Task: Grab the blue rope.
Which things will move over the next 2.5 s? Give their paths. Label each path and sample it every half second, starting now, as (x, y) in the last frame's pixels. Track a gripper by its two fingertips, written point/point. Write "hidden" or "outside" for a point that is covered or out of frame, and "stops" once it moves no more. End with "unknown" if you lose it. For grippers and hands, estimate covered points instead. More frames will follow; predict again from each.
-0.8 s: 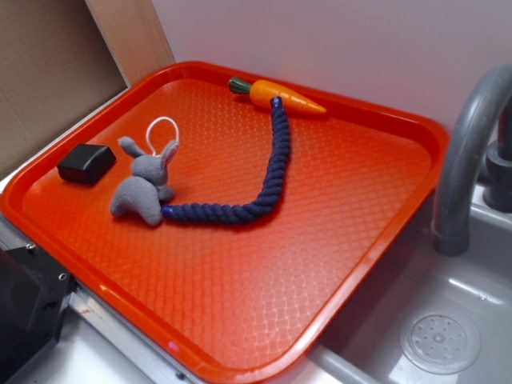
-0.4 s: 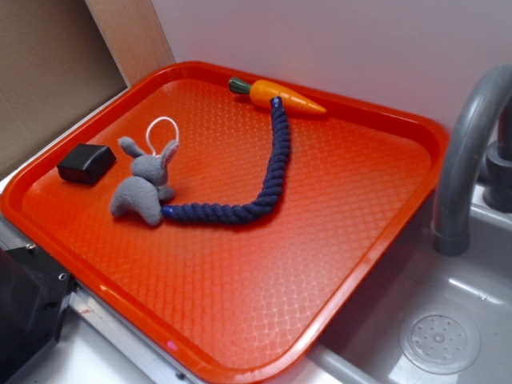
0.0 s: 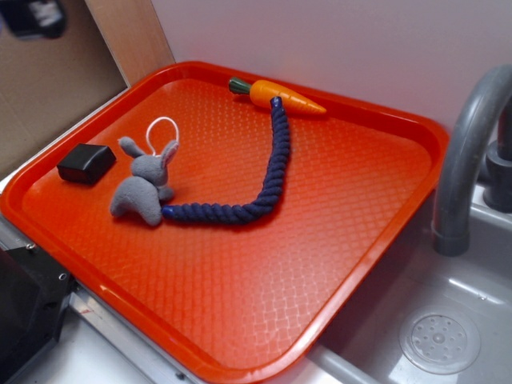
robot's right gripper: outside/(51, 27) (143, 62)/(207, 47) (219, 100)/(285, 94) (252, 147)/(313, 147) (262, 166)/(313, 167) (268, 167)/(296, 168)

